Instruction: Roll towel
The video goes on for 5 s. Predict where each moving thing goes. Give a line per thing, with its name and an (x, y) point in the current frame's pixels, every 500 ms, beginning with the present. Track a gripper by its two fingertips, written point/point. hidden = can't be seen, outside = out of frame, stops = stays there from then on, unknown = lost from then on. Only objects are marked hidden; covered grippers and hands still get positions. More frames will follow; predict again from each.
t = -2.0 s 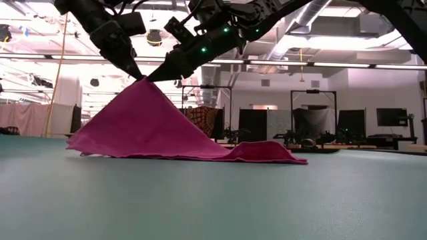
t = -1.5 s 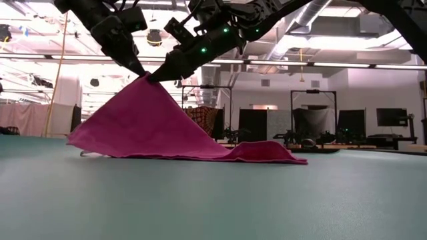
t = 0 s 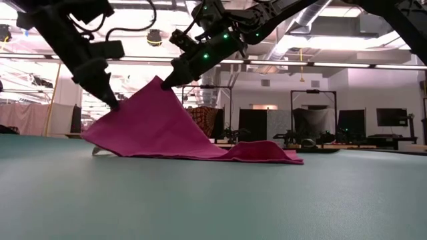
magenta towel: (168, 133) (168, 133) (169, 134) (175, 130) (178, 115) (176, 96) (175, 77) (206, 72) (199, 63) (193, 80) (194, 93)
robot's left gripper: (119, 105)/(120, 106) (107, 110)/(110, 113) (103, 119)/(106, 124) (110, 125)/(110, 125) (128, 70)/(128, 70) (141, 5)/(141, 5) (146, 1)/(146, 1) outside outside (165, 4)/(165, 4) (161, 28)/(161, 28)
robot's right gripper: (161, 86)/(161, 86) (162, 87)/(162, 87) (161, 87)/(161, 87) (161, 85)/(161, 85) (183, 36)/(183, 36) (196, 6)/(196, 7) (205, 0)/(205, 0) outside outside (228, 4)/(228, 4) (210, 40)/(210, 40)

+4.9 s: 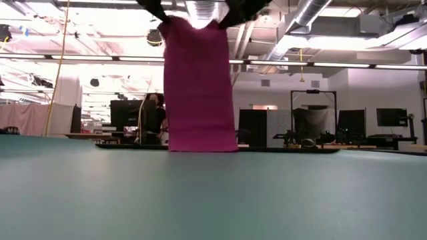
magenta towel: (199, 90) (176, 104) (169, 118) (179, 107) (189, 96) (184, 95) (179, 94) (169, 98) (138, 121) (140, 119) (141, 115)
robot's left gripper: (168, 23)/(168, 23) (135, 53)/(135, 53) (109, 96)/(109, 96) (84, 95)/(84, 95) (156, 30)/(156, 30) (166, 15)/(166, 15) (158, 26)/(158, 26) (121, 39)/(121, 39) (85, 76)/(85, 76) (89, 73)/(89, 73) (73, 70)/(73, 70)
robot's right gripper: (216, 30)/(216, 30) (201, 56)/(201, 56) (207, 82)/(207, 82) (215, 91)/(215, 91) (217, 44)/(217, 44) (225, 34)/(225, 34) (213, 36)/(213, 36) (204, 31)/(204, 31) (194, 85)/(194, 85) (193, 78)/(193, 78) (194, 70)/(194, 70)

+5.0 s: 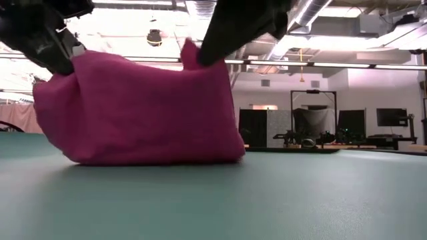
magenta towel: (141, 115) (116, 133) (112, 142) (110, 141) (110, 139) (110, 139) (123, 139) (143, 155) (136, 159) (129, 162) (128, 163)
robot's left gripper: (73, 70)/(73, 70) (54, 84)/(54, 84) (17, 116)/(17, 116) outside outside outside outside (39, 146)/(39, 146) (53, 145)/(53, 145) (63, 125)/(63, 125) (52, 113)/(49, 112)
robot's right gripper: (194, 70)/(194, 70) (179, 144)/(179, 144) (190, 131)/(191, 131) (210, 136)/(214, 135) (197, 128)/(214, 122) (183, 114)/(196, 109) (216, 119)/(217, 118) (222, 131)/(222, 130) (230, 162)/(231, 162) (235, 186)/(235, 186) (238, 189)/(239, 189)

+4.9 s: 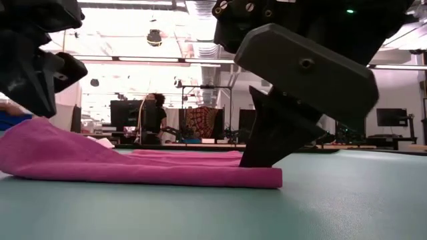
magenta towel: (128, 163) (128, 163) (130, 164) (132, 165) stops
robot's left gripper: (52, 113)/(49, 113) (50, 46)/(49, 46) (56, 37)/(37, 34) (52, 112)/(47, 114) (38, 147)/(38, 147) (45, 154)/(45, 154) (48, 156)/(48, 156) (49, 155)/(49, 155) stops
robot's right gripper: (239, 189)/(239, 188) (236, 188)/(236, 188) (232, 186)/(232, 186) (229, 185)/(230, 185) (228, 185)/(229, 184) (222, 162)/(228, 157) (215, 93)/(218, 87) (184, 125)/(191, 117) (212, 178)/(212, 147) (238, 205)/(235, 174) (232, 209)/(232, 187)

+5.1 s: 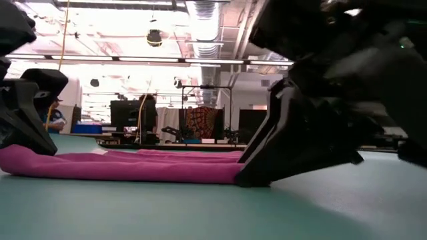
magenta towel: (134, 166) (129, 163) (129, 163) (129, 163) (132, 164) (135, 163) (142, 159) (155, 154) (173, 148) (185, 143) (184, 150)
robot's left gripper: (50, 148)/(50, 148) (32, 112)/(29, 112) (33, 129)/outside (57, 152)/(1, 188) (48, 182)/(28, 196) (38, 174)/(37, 174) (26, 137)/(26, 137) (57, 146)/(57, 146) (76, 146)/(76, 146) (100, 110)/(100, 110) (103, 134)/(103, 134)
robot's right gripper: (232, 214)/(233, 197) (235, 210)/(235, 207) (234, 210)/(235, 207) (234, 210)/(234, 207) (232, 209)/(232, 206) (228, 202)/(229, 200) (225, 173)/(225, 172) (220, 142)/(221, 142) (225, 137)/(227, 138) (252, 125)/(254, 126) (264, 146)/(265, 146)

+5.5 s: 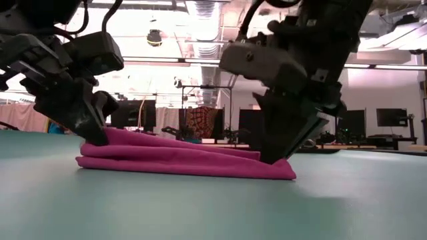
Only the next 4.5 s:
magenta towel: (181, 159) (182, 161) (178, 159) (177, 157) (183, 159) (188, 157) (190, 158) (190, 158) stops
robot's left gripper: (103, 145)/(103, 145) (110, 161)/(109, 161) (101, 118)/(88, 118) (115, 128)/(115, 128) (112, 169)/(112, 169) (104, 176)/(104, 176) (101, 179)/(101, 179) (98, 181)/(98, 181) (97, 186)/(97, 186) (99, 190)/(99, 190)
robot's right gripper: (264, 183)/(265, 182) (264, 184)/(267, 183) (263, 185)/(267, 184) (262, 185)/(265, 184) (259, 182)/(261, 180) (244, 120)/(246, 110) (238, 130)/(234, 108) (249, 180)/(243, 148) (263, 154)/(254, 119) (265, 176)/(256, 141)

